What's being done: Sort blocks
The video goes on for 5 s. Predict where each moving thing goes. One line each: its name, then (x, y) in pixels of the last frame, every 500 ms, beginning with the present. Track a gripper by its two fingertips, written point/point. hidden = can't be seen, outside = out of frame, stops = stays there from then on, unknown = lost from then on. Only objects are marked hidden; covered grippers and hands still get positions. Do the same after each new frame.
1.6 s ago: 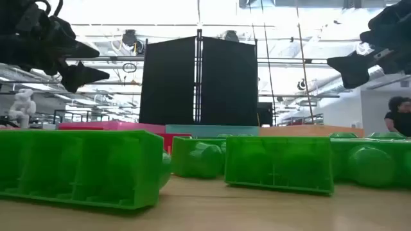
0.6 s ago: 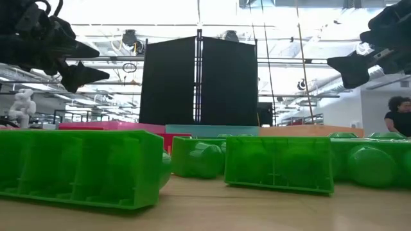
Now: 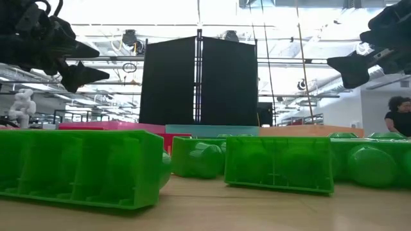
robot's left gripper: (107, 66)/(98, 44) (107, 66)/(98, 44) (108, 64)/(100, 42) (110, 55)/(102, 31) (111, 30)/(105, 2) outside outside (32, 16)/outside (2, 24)/(5, 10) (76, 47)/(85, 33) (103, 55)/(116, 48)
robot's right gripper: (360, 39)/(329, 63) (360, 39)/(329, 63) (358, 24)/(329, 59) (357, 23)/(330, 59) (338, 21)/(322, 57) outside/(333, 5) outside outside outside/(331, 0) outside/(324, 18) outside/(314, 29)

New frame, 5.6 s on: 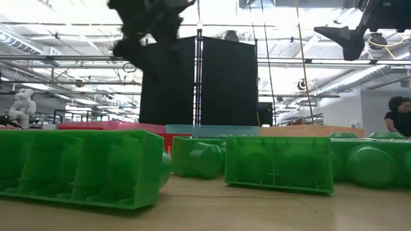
small red block: (172, 148) (172, 148) (172, 148) (173, 148) (177, 143) (185, 111) (167, 64) (130, 70) hidden hidden hidden
red block: (83, 144) (83, 144) (83, 144) (82, 144) (75, 144) stops
robot's left gripper: (162, 71)/(183, 58) (167, 102)/(178, 96) (167, 111)/(176, 109) (161, 137)/(168, 139) (163, 139)/(166, 140) (179, 104)/(184, 102) (155, 54)/(162, 53) (116, 75)/(123, 77) (112, 110)/(120, 111) (103, 125)/(111, 126) (100, 125)/(116, 127)
robot's right gripper: outside/(314, 30) outside/(314, 34) (321, 4)/(314, 38) (322, 6)/(314, 40) (322, 9)/(314, 42) stops

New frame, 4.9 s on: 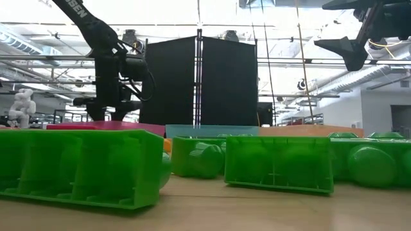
orange block: hidden hidden hidden hidden hidden hidden hidden hidden hidden (136, 20) (209, 1)
robot's left gripper: (101, 125)/(114, 127) (120, 106)/(135, 104) (126, 51)/(130, 36) outside outside outside outside outside (2, 87)/outside (163, 17)/(158, 6) outside
robot's right gripper: (322, 10)/(314, 43) (322, 10)/(314, 43) (322, 10)/(314, 43) (322, 10)/(314, 43) (322, 10)/(314, 43) (322, 10)/(315, 44) (322, 10)/(315, 44) (321, 9)/(315, 44) (322, 8)/(315, 43) (323, 2)/(314, 36) outside

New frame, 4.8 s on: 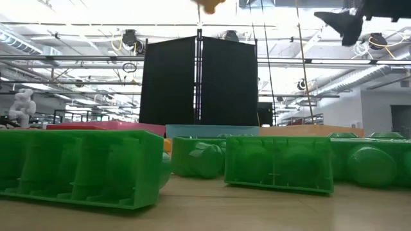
orange block: (209, 1) hidden hidden hidden hidden hidden hidden hidden hidden (288, 0) hidden
robot's left gripper: outside outside outside outside outside outside outside outside outside outside (188, 4)/outside
robot's right gripper: outside/(314, 13) outside outside outside outside outside outside outside outside outside (285, 41)/(293, 46)

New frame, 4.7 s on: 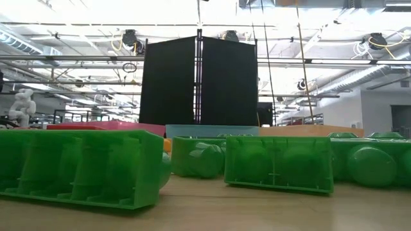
green two-stud block: (234, 150) (234, 150) (234, 150) (234, 150) (234, 150) (234, 150) (234, 150) (237, 150) (242, 150) (258, 132) (268, 119)
robot's left gripper: outside (177, 19)/(190, 2) (175, 44)/(190, 28) (193, 22)/outside (222, 62)/(223, 45) (236, 107)/(235, 98) (236, 138)/(232, 136) (233, 140)/(234, 140) (234, 139)/(235, 137) (252, 118)/(254, 115) (258, 109)/(261, 105)
robot's right gripper: outside (286, 71)/(296, 76) (297, 112)/(310, 115) (281, 90)/(293, 96) (271, 52)/(279, 62) (272, 58)/(281, 68) (272, 58)/(281, 68) (272, 58)/(281, 69) (272, 58)/(281, 69) (272, 58)/(281, 69) (274, 53)/(283, 64)

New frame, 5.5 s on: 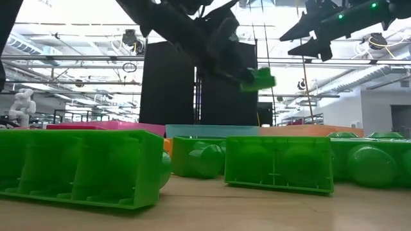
green two-stud block: (258, 80) (212, 86) (199, 107) (192, 126) hidden hidden hidden hidden hidden hidden hidden
long green block: (202, 157) (202, 157) (202, 157) (202, 157) (202, 157) (202, 157) (200, 157) (194, 155) stops
robot's left gripper: (246, 72)/(252, 68) (204, 79)/(211, 78) (191, 100)/(198, 100) (188, 113)/(198, 112) (210, 74)/(218, 69) (210, 46)/(219, 36) (238, 73)/(258, 54) (225, 119)/(246, 116) (220, 86)/(237, 85) (217, 74)/(241, 61) (209, 94)/(232, 87)
robot's right gripper: (280, 40)/(288, 53) (281, 41)/(289, 54) (281, 41)/(289, 55) (281, 41)/(289, 55) (281, 41)/(289, 55) (281, 42)/(289, 55) (284, 51)/(292, 63) (285, 55)/(294, 66) stops

